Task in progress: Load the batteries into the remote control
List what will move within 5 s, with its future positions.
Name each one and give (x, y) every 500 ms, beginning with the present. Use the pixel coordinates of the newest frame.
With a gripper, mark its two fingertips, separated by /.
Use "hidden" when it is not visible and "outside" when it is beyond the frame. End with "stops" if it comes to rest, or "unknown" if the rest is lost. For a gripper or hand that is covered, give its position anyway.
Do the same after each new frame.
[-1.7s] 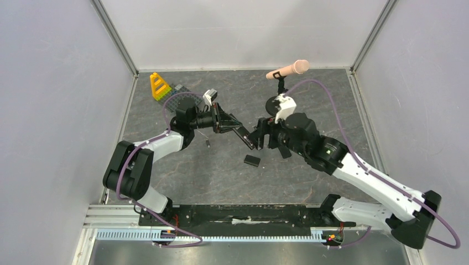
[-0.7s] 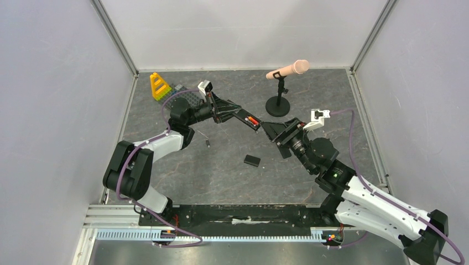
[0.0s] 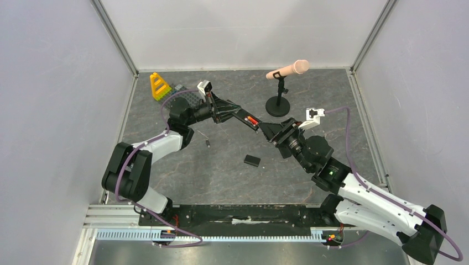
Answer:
black remote control: (244, 116) (243, 116) (242, 116) (242, 117) (243, 119) (240, 122) (238, 126) (229, 134) (224, 140) (226, 143) (230, 137)
red-orange battery: (252, 121) (251, 118) (250, 116) (250, 120) (251, 123) (248, 127) (246, 132) (233, 140) (226, 147) (229, 152) (230, 158)
robot's left gripper: (242, 109)/(241, 108) (240, 108)/(240, 107) (239, 108)/(239, 107) (239, 107)/(239, 106) (240, 112)/(240, 111) (241, 114)/(241, 113) (236, 118)/(237, 117) (225, 134)/(227, 134) (222, 130)/(223, 131) (229, 135)/(230, 135) (231, 133)/(232, 134)
robot's right gripper: (260, 122)/(266, 124) (259, 118)/(264, 120) (258, 116)/(261, 118) (258, 118)/(261, 119) (259, 123)/(265, 124) (257, 122)/(269, 123) (249, 130)/(262, 127) (252, 151)/(263, 147) (246, 152)/(259, 146) (251, 154)/(265, 149) (251, 155)/(265, 149)

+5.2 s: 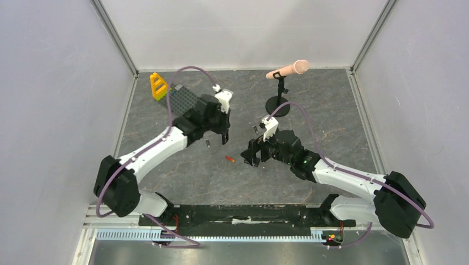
black remote control: (225, 130) (229, 135) (233, 139) (216, 129) (197, 126) (188, 128) (197, 131) (205, 133) (210, 135) (211, 137) (213, 140)
red-orange battery: (229, 159) (229, 159) (229, 159) (229, 159) hidden hidden hidden (269, 165) (273, 168) (278, 171) hidden
robot's left gripper: (228, 124)/(229, 125) (239, 135)/(240, 136) (239, 137)/(240, 138) (218, 122)/(219, 123) (190, 119)/(192, 119) (186, 123)/(188, 123) (191, 123)/(193, 123) (203, 126)/(205, 126) (211, 130)/(212, 130) (213, 131)/(215, 130) (214, 134)/(215, 134)
robot's right gripper: (241, 153)/(255, 143) (236, 149)/(244, 138) (236, 150)/(239, 145) (234, 148)/(243, 136) (227, 158)/(235, 150) (228, 162)/(233, 157) (234, 156)/(235, 156) (260, 151)/(260, 151) (274, 168)/(277, 171) (274, 155)/(285, 158) (271, 167)/(278, 155)

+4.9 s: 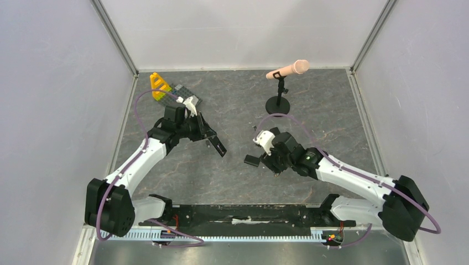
black remote control: (213, 140) (213, 140) (213, 141) (213, 142) (212, 144) (217, 150) (233, 161) (244, 167) stops
red-orange battery: hidden hidden hidden hidden hidden (263, 169) (257, 171) (254, 176) stops
robot's left gripper: (214, 134)/(215, 133) (214, 134)/(215, 133) (214, 135)/(215, 134) (214, 135)/(215, 135) (213, 138)/(214, 138) (216, 145)/(218, 144) (235, 155)/(236, 154) (247, 160)/(248, 160) stops
robot's right gripper: (270, 166)/(278, 154) (280, 177)/(280, 163) (277, 173)/(277, 166) (275, 173)/(275, 169) (271, 174)/(271, 171) (266, 171)/(266, 170) (257, 173)/(258, 172) (255, 178)/(256, 177) stops

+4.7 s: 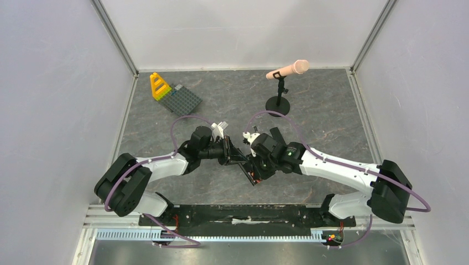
black remote control: (245, 168) (245, 167) (245, 167) (245, 167) (248, 164) (251, 152) (251, 139) (249, 136) (246, 133) stops
red-orange battery: (254, 177) (253, 176) (253, 176) (254, 176) (261, 174) (264, 158) (263, 144) (261, 139) (258, 136) (256, 135) (253, 135)
robot's left gripper: (246, 160)/(247, 160) (246, 160)/(247, 160) (246, 160)/(247, 159) (247, 160)/(248, 159) (249, 157)/(250, 156) (250, 142)/(250, 141) (247, 131)/(247, 129) (245, 126)/(245, 125) (243, 125)/(243, 124) stops
robot's right gripper: (255, 177)/(256, 176) (255, 177)/(258, 175) (255, 176)/(259, 173) (253, 174)/(260, 171) (252, 165)/(260, 162) (261, 145)/(269, 147) (262, 132)/(267, 136) (268, 129)/(272, 133) (264, 131)/(267, 133) (263, 131)/(266, 134) (259, 134)/(262, 136)

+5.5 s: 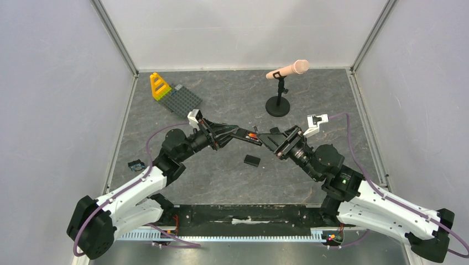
black remote control: (242, 135) (242, 135) (241, 134) (241, 136) (241, 140) (234, 146) (222, 150) (212, 154) stops
red-orange battery: (253, 136) (252, 136) (251, 135) hidden hidden (241, 157) (231, 158) (221, 162) stops
robot's left gripper: (239, 128)/(239, 127) (239, 129)/(238, 127) (238, 129)/(237, 127) (237, 127)/(237, 126) (240, 131)/(240, 130) (237, 138)/(238, 138) (221, 142)/(221, 142) (212, 148)/(213, 147) stops
robot's right gripper: (257, 134)/(260, 136) (258, 135)/(260, 136) (257, 135)/(258, 136) (254, 137)/(256, 138) (248, 141)/(255, 145) (259, 147)/(268, 148) (252, 165)/(266, 158) (250, 165)/(259, 153) (256, 168)/(260, 160) stops

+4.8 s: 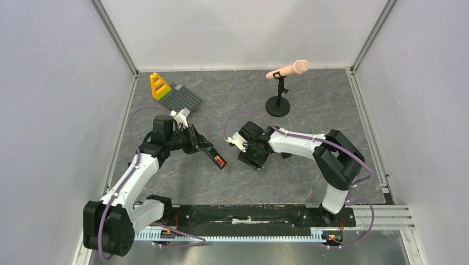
black battery cover: (252, 160) (251, 161) (244, 161) (228, 163) (224, 161) (223, 162) (222, 162) (222, 163) hidden hidden hidden
robot's right gripper: (255, 169)/(260, 159) (254, 166)/(257, 161) (244, 161)/(249, 155) (229, 170)/(234, 164) (222, 166)/(227, 160) stops

